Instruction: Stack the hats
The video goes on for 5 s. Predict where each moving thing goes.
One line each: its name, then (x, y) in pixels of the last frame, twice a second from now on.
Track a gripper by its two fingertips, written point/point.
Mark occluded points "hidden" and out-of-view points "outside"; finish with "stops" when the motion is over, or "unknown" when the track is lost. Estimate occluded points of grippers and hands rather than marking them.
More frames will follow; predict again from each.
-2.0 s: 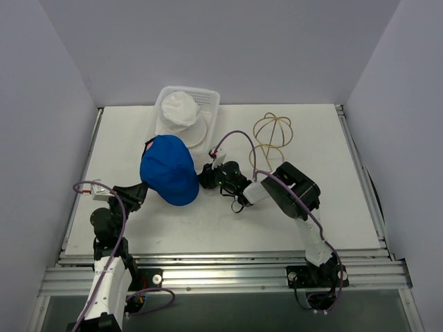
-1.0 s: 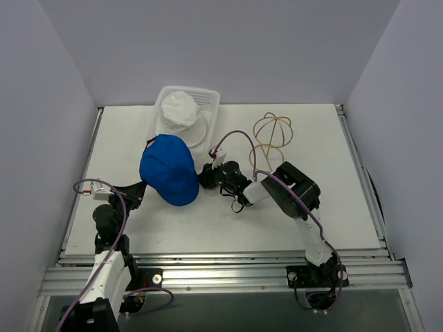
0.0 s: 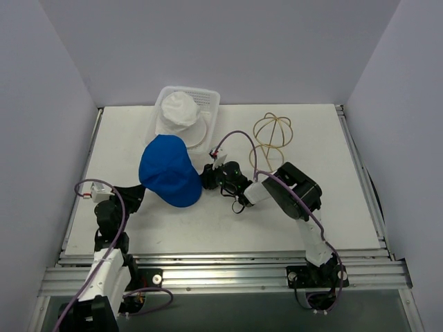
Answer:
robot's left gripper: (141, 188)/(144, 184) (123, 177)/(129, 168) (132, 147)/(140, 141) (148, 141)/(156, 135) (148, 139)/(156, 134) (133, 116)/(148, 109) (142, 151)/(166, 146) (141, 171)/(163, 166) (140, 169)/(161, 165) stops
robot's right gripper: (197, 178)/(199, 176) (207, 175)/(210, 174) (193, 185)/(196, 183) (192, 193)/(195, 192) (190, 194)/(193, 193) (196, 187)/(199, 186) (198, 129)/(207, 127) (184, 102)/(202, 96) (189, 113)/(204, 108) (190, 104)/(202, 102) (189, 113)/(199, 112)

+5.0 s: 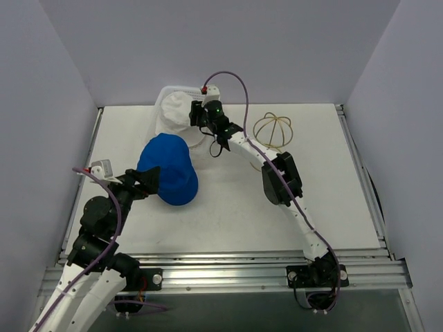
white bucket hat: (181, 120) (181, 120) (181, 117) (183, 107) (185, 109) (188, 112) (189, 114) (191, 112) (193, 95) (195, 91) (195, 89)
beige bucket hat: hidden hidden hidden (186, 120) (188, 121) (189, 122) (190, 123) (193, 121) (196, 106) (199, 102) (198, 101)
robot's left gripper: (138, 170)/(159, 166) (136, 170)/(157, 166) (135, 170)/(155, 166) (135, 172)/(155, 167) (134, 172)/(155, 167) (135, 172)/(155, 167) (135, 172)/(155, 167) (131, 140)/(155, 131) (125, 90)/(147, 82) (146, 90)/(162, 83) (160, 90)/(171, 82)
robot's right gripper: (189, 114)/(198, 112) (191, 111)/(191, 111) (188, 109)/(188, 109) (184, 81)/(184, 81) (190, 64)/(190, 64) (187, 89)/(187, 89) (188, 88)/(188, 88) (190, 88)/(190, 88) (192, 67)/(192, 67) (194, 60)/(194, 60) (192, 59)/(192, 59)

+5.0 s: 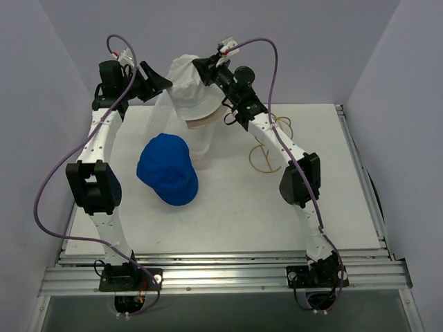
white bucket hat: (195, 89) (190, 93) (185, 89) (184, 81) (212, 90) (246, 105) (269, 119) (272, 132) (274, 138) stops
beige bucket hat: (198, 101) (193, 107) (187, 118) (183, 125) stops
robot's left gripper: (161, 89)/(171, 82) (163, 83)/(163, 83) (160, 71)/(160, 71) (164, 63)/(164, 63) (200, 61)/(200, 61) (239, 87)/(239, 87) (262, 109)/(262, 109) (265, 126)/(265, 126) (263, 130)/(264, 131) (252, 116)/(263, 120) (210, 85)/(223, 85)
robot's right gripper: (192, 59)/(192, 59) (191, 65)/(191, 65) (195, 69)/(195, 69) (201, 62)/(201, 62) (233, 42)/(233, 42) (267, 75)/(267, 75) (291, 99)/(291, 99) (292, 113)/(292, 113) (289, 118)/(289, 118) (291, 112)/(296, 112) (263, 111)/(269, 110)

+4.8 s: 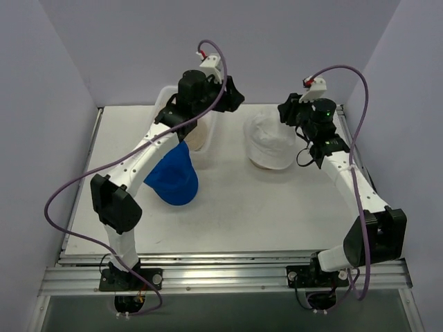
beige bucket hat: (183, 125) (183, 125) (183, 125) (183, 125) (184, 125) (185, 125) (185, 113) (187, 97) (219, 96) (231, 116) (234, 129)
robot's left gripper: (230, 95)/(244, 97) (190, 86)/(204, 84) (165, 98)/(179, 95) (149, 106)/(163, 101) (160, 113)/(174, 109) (172, 112)/(173, 112) (174, 101)/(174, 101) (176, 78)/(176, 78) (203, 70)/(203, 70) (226, 100)/(226, 100) (225, 109)/(225, 109)
robot's right gripper: (279, 106)/(285, 105) (250, 121)/(255, 120) (241, 129)/(246, 128) (239, 121)/(245, 119) (242, 120)/(248, 118) (243, 122)/(249, 120) (244, 123)/(250, 120) (246, 123)/(252, 120) (249, 104)/(257, 104) (260, 99)/(269, 99) (259, 108)/(268, 109)

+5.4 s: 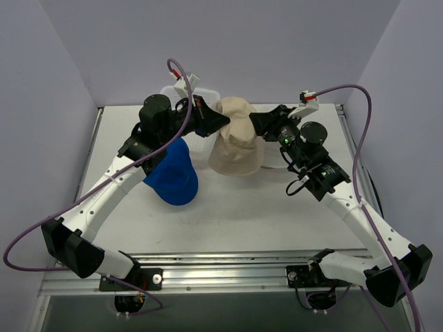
beige bucket hat: (237, 138) (246, 140) (268, 128) (266, 125) (267, 119) (270, 125) (273, 132) stops
robot's left gripper: (229, 118)/(229, 118) (228, 120)/(229, 120) (250, 110)/(250, 110) (250, 104)/(251, 104) (254, 97)/(255, 98) (249, 104)/(260, 107) (240, 117)/(253, 118) (236, 127)/(249, 128) (234, 136)/(248, 136) (234, 135)/(252, 130) (230, 131)/(241, 122)
robot's right gripper: (251, 114)/(256, 115) (256, 116)/(256, 116) (271, 107)/(271, 107) (277, 102)/(277, 102) (281, 97)/(281, 97) (303, 109)/(303, 109) (292, 113)/(292, 113) (287, 115)/(291, 115) (308, 105)/(314, 108) (315, 118)/(321, 124) (319, 124)/(324, 129)

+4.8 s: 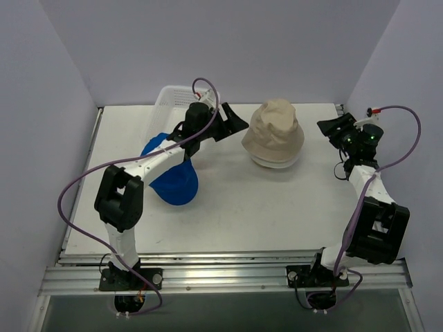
robot's left gripper: (234, 131)/(248, 124) (235, 132)/(245, 124) (237, 135)/(248, 125) (246, 138)/(258, 130) (258, 146)/(272, 140) (250, 147)/(265, 142) (247, 148)/(261, 143) (249, 147)/(262, 142) (248, 148)/(261, 143) (239, 146)/(252, 141) (244, 125)/(257, 118)
robot's right gripper: (319, 123)/(324, 128) (317, 125)/(321, 130) (315, 125)/(319, 131) (313, 128)/(316, 133) (313, 129)/(316, 135) (316, 129)/(319, 135) (314, 131)/(316, 136) (308, 131)/(310, 134) (307, 136)/(307, 136) (306, 140)/(306, 140) (307, 141)/(307, 141)

